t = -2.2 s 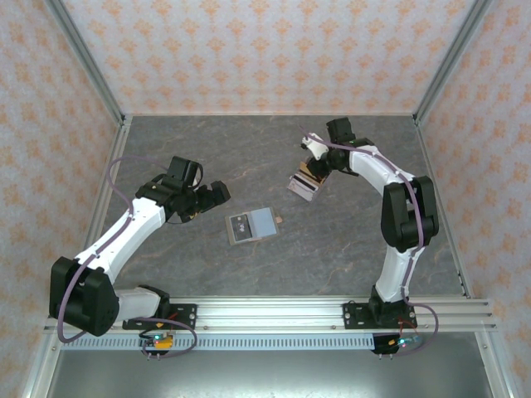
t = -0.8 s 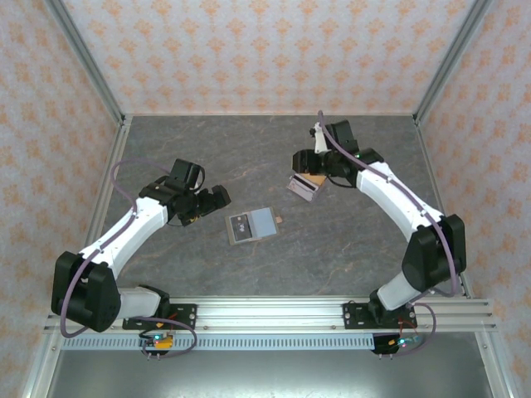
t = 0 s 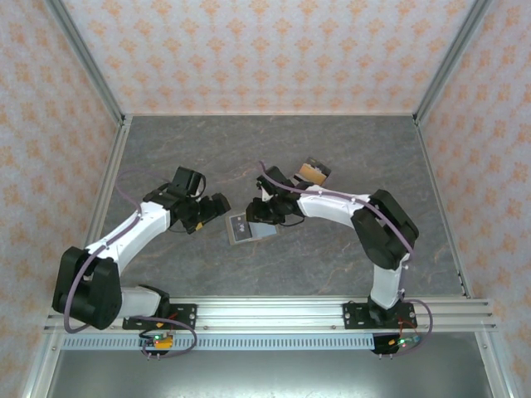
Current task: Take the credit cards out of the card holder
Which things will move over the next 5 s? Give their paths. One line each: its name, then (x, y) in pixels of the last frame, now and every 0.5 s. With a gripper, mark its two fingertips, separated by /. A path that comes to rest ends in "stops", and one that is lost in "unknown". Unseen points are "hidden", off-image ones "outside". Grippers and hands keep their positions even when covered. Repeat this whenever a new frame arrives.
black credit card: (241, 227) (241, 227) (241, 227) (241, 226) (241, 226) (241, 226) (241, 226) (241, 226) (243, 224) (249, 221) (256, 210)
robot's left gripper: (204, 223)/(226, 210) (219, 224)/(230, 217) (228, 229)/(233, 226) (231, 229)/(233, 228) (232, 228)/(233, 228) (232, 228)/(233, 227) (232, 228)/(233, 227) (232, 227)/(232, 227) (231, 227)/(231, 227) (231, 227)/(232, 227) (223, 224)/(230, 220)
robot's right gripper: (249, 219)/(257, 220) (250, 224)/(253, 224) (250, 224)/(253, 224) (250, 224)/(253, 224) (249, 223)/(252, 224) (249, 219)/(254, 220) (249, 222)/(252, 223) (246, 223)/(249, 224) (247, 222)/(247, 222) (257, 218)/(257, 218) (262, 207)/(262, 207)

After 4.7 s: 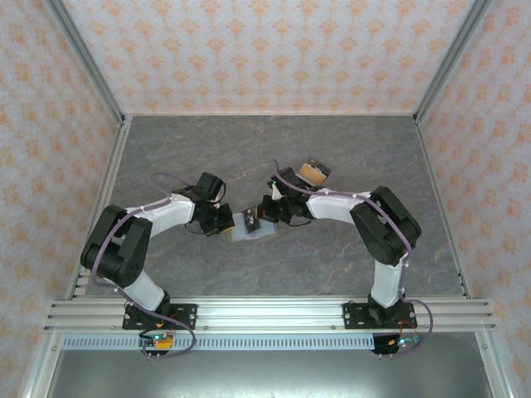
black credit card: (251, 220) (271, 194) (299, 163) (309, 159) (311, 168) (316, 168) stops
robot's left gripper: (230, 227)/(231, 227) (210, 214)/(225, 206) (188, 214)/(214, 202) (187, 216)/(215, 203) (186, 219)/(213, 207) stops
robot's right gripper: (258, 216)/(258, 216) (268, 191)/(268, 191) (314, 161)/(314, 161) (311, 152)/(311, 152) (311, 168)/(311, 168) (314, 166)/(315, 165) (316, 162)/(316, 162) (316, 156)/(316, 156) (317, 159)/(317, 159) (318, 162)/(319, 160) (314, 158)/(324, 151)

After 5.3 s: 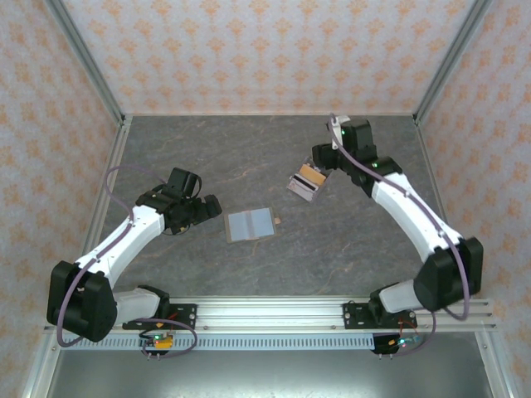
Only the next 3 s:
robot's left gripper: (187, 222)/(214, 210) (158, 205)/(188, 192) (134, 202)/(165, 189) (133, 204)/(162, 192) (150, 194)/(178, 187) (162, 184)/(191, 181) (162, 185)/(191, 183)
robot's right gripper: (318, 150)/(336, 147) (347, 156)/(380, 162) (378, 170)/(408, 184) (369, 180)/(397, 191) (359, 182)/(387, 189) stops

